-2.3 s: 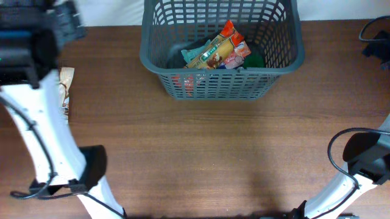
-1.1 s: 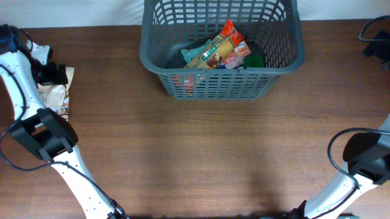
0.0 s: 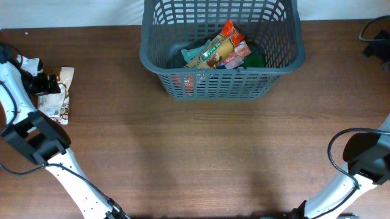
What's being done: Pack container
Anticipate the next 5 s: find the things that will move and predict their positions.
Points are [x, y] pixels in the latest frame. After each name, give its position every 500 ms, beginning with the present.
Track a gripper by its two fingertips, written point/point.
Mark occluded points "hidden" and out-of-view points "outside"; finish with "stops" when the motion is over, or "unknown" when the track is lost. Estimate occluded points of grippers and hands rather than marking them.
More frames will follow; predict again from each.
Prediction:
beige and white snack pouch: [54, 96] [54, 96] [54, 96] [55, 93] [58, 86] [47, 28] [116, 26] [186, 23] [206, 34] [205, 45] [192, 51]
robot's left gripper: [37, 96]/[63, 91] [44, 92]/[69, 88] [46, 95]/[71, 90] [53, 97]/[68, 94] [61, 93]/[61, 92] [47, 15]/[48, 15] outside outside [210, 36]/[210, 37] [203, 36]/[217, 40] [191, 33]/[217, 40]

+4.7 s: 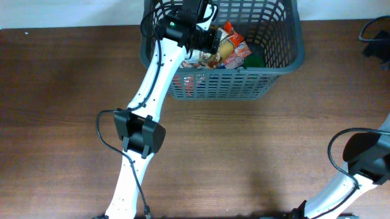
beige and white snack pouch: [202, 48] [191, 51] stops
robot's left gripper: [198, 35]/[220, 41] [175, 11]/[204, 17] outside [11, 29]/[64, 22] outside/[57, 36] outside/[44, 55] stops
robot's right gripper: [367, 55]/outside [367, 55]/outside [367, 55]/outside [367, 55]/outside [367, 55]/outside [367, 55]/outside [367, 55]/outside [367, 55]/outside [361, 57]/outside [327, 93]/[363, 108] [325, 92]/[360, 103]

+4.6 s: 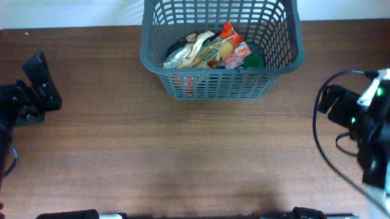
robot's left gripper: outside/[46, 55] outside/[45, 55] outside/[46, 55] outside/[46, 55] outside/[46, 55] outside/[46, 55] outside/[45, 55] outside/[46, 55] outside/[46, 55] outside/[22, 45] [24, 95]/[79, 89]
robot's right gripper: [328, 89]/[363, 105] [321, 97]/[356, 107] [300, 120]/[337, 122] [294, 127]/[329, 128] [290, 125]/[321, 128] [286, 129]/[316, 132] stops

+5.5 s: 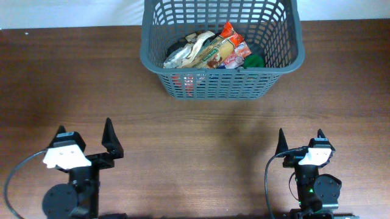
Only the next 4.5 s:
robot's left gripper: [69, 126]/[108, 120] [78, 132]/[114, 126] [88, 131]/[123, 128] [97, 134]/[129, 132] [101, 136]/[133, 135] stops

